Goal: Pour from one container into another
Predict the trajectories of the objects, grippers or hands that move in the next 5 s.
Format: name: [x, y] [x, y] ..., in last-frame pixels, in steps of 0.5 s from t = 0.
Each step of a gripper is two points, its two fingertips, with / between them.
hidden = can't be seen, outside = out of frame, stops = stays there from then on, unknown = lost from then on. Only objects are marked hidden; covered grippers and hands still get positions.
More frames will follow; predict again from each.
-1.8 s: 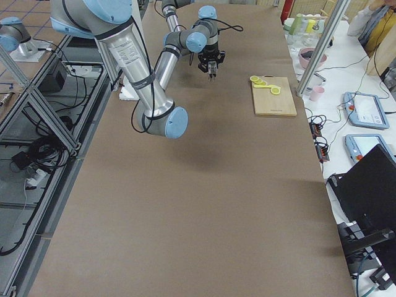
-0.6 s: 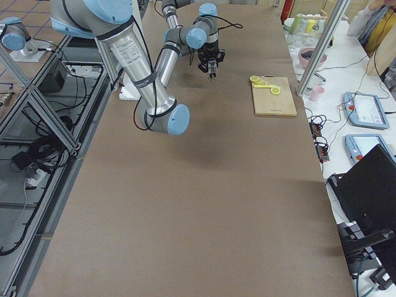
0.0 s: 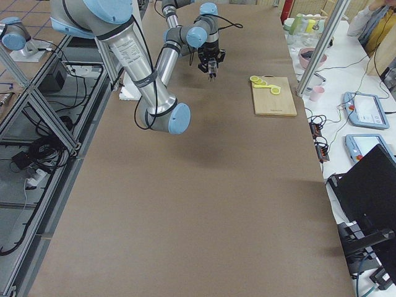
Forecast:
small clear glass cup: [212, 66] [213, 66] [214, 65] [214, 65] [215, 65] [215, 65] [215, 65] [215, 65] [215, 65] [217, 63] [219, 60]
robot's right gripper: [208, 69]/[217, 68] [209, 69]/[217, 68] [210, 69]/[218, 68] [210, 69]/[218, 68] [210, 69]/[219, 68] [211, 69]/[219, 68] [211, 69]/[219, 68] [211, 69]/[219, 68] [211, 69]/[219, 68] [212, 67]/[220, 66] [215, 63]/[223, 62]

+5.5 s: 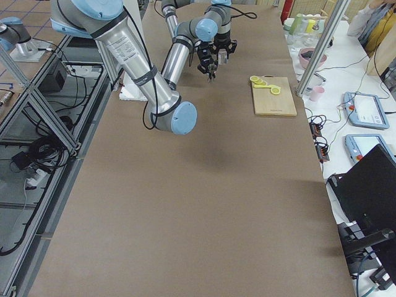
small clear glass cup: [223, 57] [227, 70] [232, 84] [235, 97] [237, 111] [239, 124] [240, 132] [241, 134] stops
steel jigger: [210, 74] hidden hidden hidden hidden hidden [237, 41] [237, 40] [235, 42] [231, 46] [229, 43]
robot's left gripper: [214, 77]/[211, 78] [217, 76]/[214, 77] [224, 72]/[221, 74] [233, 65]/[231, 66] [239, 56]/[237, 58] [241, 47]/[239, 49] [241, 39]/[239, 41] [240, 39]/[239, 41] [238, 45]/[236, 47] [234, 49]/[233, 52] [235, 47]/[233, 49]
robot's right gripper: [218, 59]/[227, 59] [225, 66]/[234, 66] [230, 81]/[240, 80] [228, 100]/[239, 100] [231, 113]/[241, 114] [235, 123]/[245, 125] [238, 132]/[247, 134] [238, 133]/[248, 137] [238, 131]/[246, 135] [236, 131]/[244, 135] [235, 133]/[242, 138]

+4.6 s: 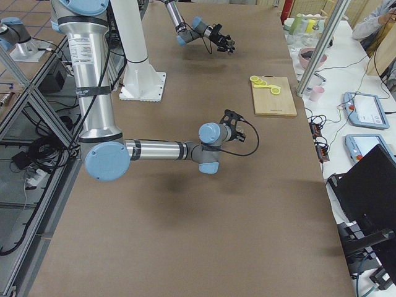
small clear glass cup: [238, 133] [239, 135] [239, 138] [239, 139] [234, 140] [230, 141] [227, 141] stops
steel jigger: [231, 46] [229, 42] [227, 37] [226, 34] [227, 36] [228, 38] [228, 40] stops
robot's left gripper: [234, 49]/[233, 52] [235, 46]/[234, 48] [231, 38]/[230, 40] [229, 36]/[228, 38] [229, 39]/[228, 41] [231, 40]/[230, 42] stops
robot's right gripper: [236, 131]/[243, 135] [235, 134]/[242, 138] [237, 135]/[244, 140] [237, 137]/[245, 141] [232, 138]/[240, 142] [227, 139]/[235, 143] [225, 140]/[233, 143] [221, 141]/[229, 143] stops

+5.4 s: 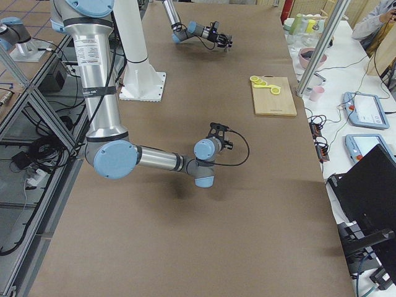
robot's left gripper: [231, 43]/[231, 46] [231, 43]/[230, 47] [231, 41]/[229, 47] [230, 39]/[229, 46] [228, 32]/[227, 39] [228, 30]/[227, 38] [229, 29]/[226, 37] [235, 26]/[230, 34] [239, 27]/[234, 35] [240, 18]/[237, 24] [232, 10]/[231, 16]
robot's right gripper: [220, 140]/[228, 142] [220, 139]/[229, 142] [221, 139]/[229, 141] [221, 138]/[229, 141] [221, 138]/[230, 141] [221, 138]/[230, 141] [221, 138]/[230, 141] [222, 137]/[232, 140] [222, 134]/[232, 137] [227, 135]/[240, 141] [235, 145]/[250, 156]

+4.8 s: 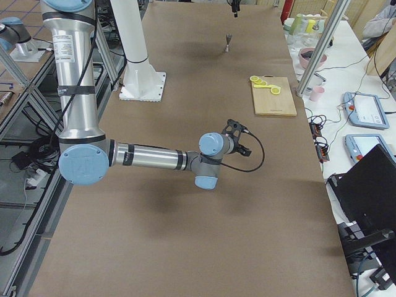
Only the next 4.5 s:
robot's left gripper: [237, 11]/[235, 17] [223, 7]/[223, 13] outside/[220, 4] outside outside outside/[220, 2] outside/[221, 3] stops
robot's right gripper: [232, 141]/[248, 150] [237, 157]/[250, 171] [235, 181]/[242, 199] [224, 191]/[221, 211] [222, 190]/[217, 210] [220, 195]/[216, 216] [219, 197]/[217, 219] stops

